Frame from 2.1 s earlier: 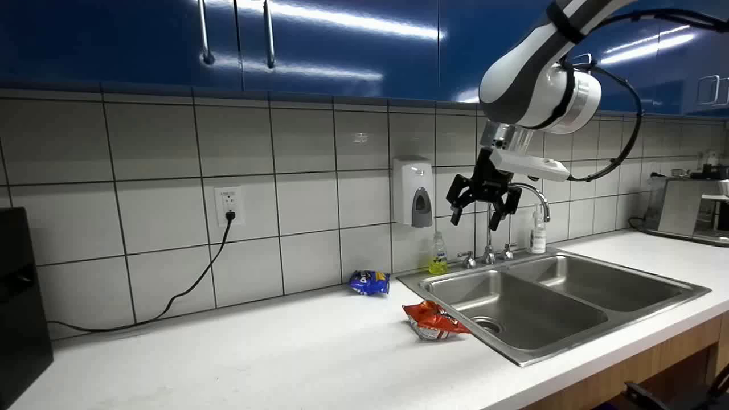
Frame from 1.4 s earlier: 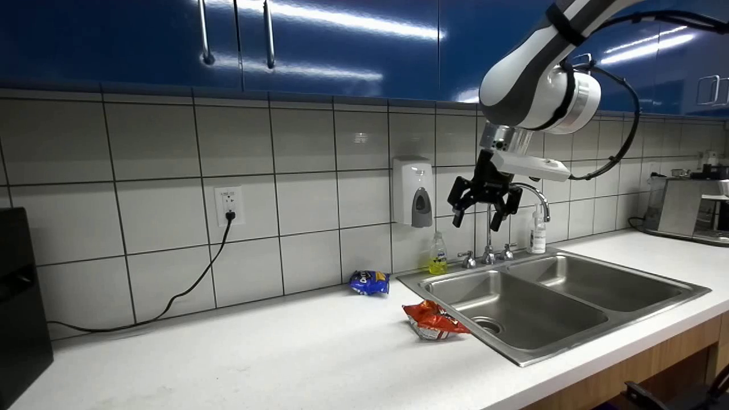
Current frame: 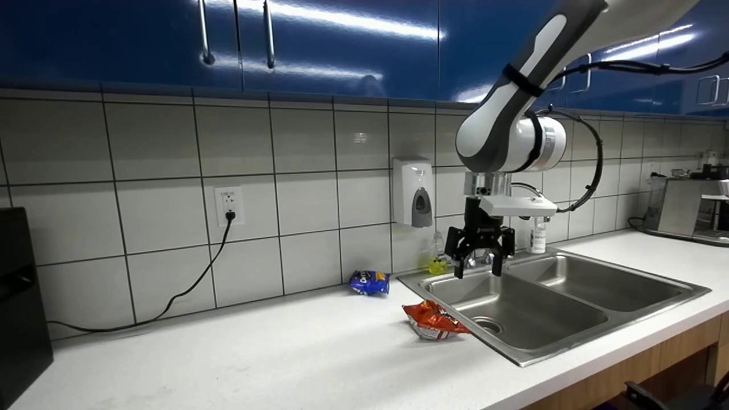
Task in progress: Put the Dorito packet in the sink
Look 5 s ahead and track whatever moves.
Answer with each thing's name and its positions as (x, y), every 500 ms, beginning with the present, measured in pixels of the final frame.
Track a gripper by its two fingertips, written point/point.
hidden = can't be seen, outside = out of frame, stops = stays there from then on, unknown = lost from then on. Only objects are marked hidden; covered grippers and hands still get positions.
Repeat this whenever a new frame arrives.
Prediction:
red Doritos packet: (434, 321) (434, 321) (434, 321) (434, 321) (434, 321) (434, 321) (434, 321) (434, 319) (431, 312) (428, 305) (427, 299)
gripper: (494, 274)/(461, 277) (480, 283)/(448, 287) (469, 293)/(438, 297) (459, 302)/(429, 306) (454, 307)/(424, 312) (452, 310)/(423, 314) (446, 315)/(427, 318) (436, 314)/(433, 315) (434, 311)/(433, 311) (431, 304)/(431, 304) (429, 292)/(428, 292)

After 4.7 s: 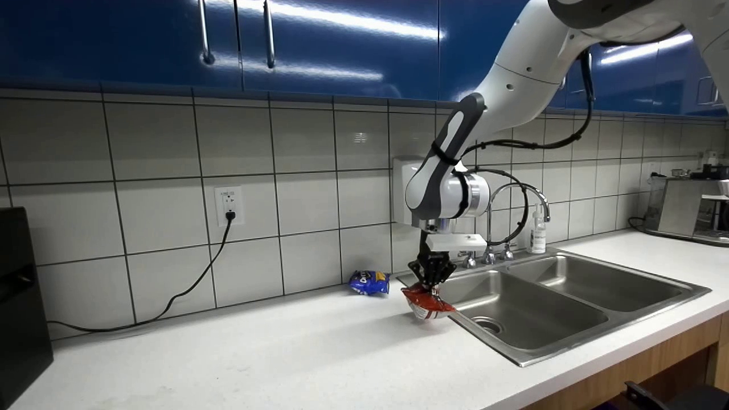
red Doritos packet: (427, 302) (427, 296) (443, 288) (462, 280) (482, 272) (496, 270) (510, 282) (523, 307) (531, 327) (532, 335) (531, 334)
gripper: (429, 297)/(429, 297) (429, 290)/(429, 290) (433, 284)/(433, 284) (456, 274)/(455, 274) (482, 269)/(482, 269) (499, 266)/(499, 265) (512, 276)/(511, 276) (526, 302)/(525, 302) (535, 329)/(535, 329) (537, 335)/(536, 335) (544, 331)/(525, 329)

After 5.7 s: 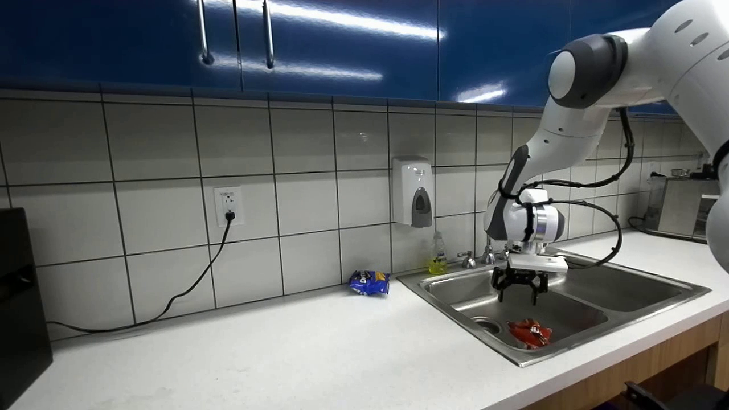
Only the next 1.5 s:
gripper: (532, 303)/(502, 302) (514, 293)/(489, 296) (514, 290)/(494, 296) (525, 277)/(505, 284)

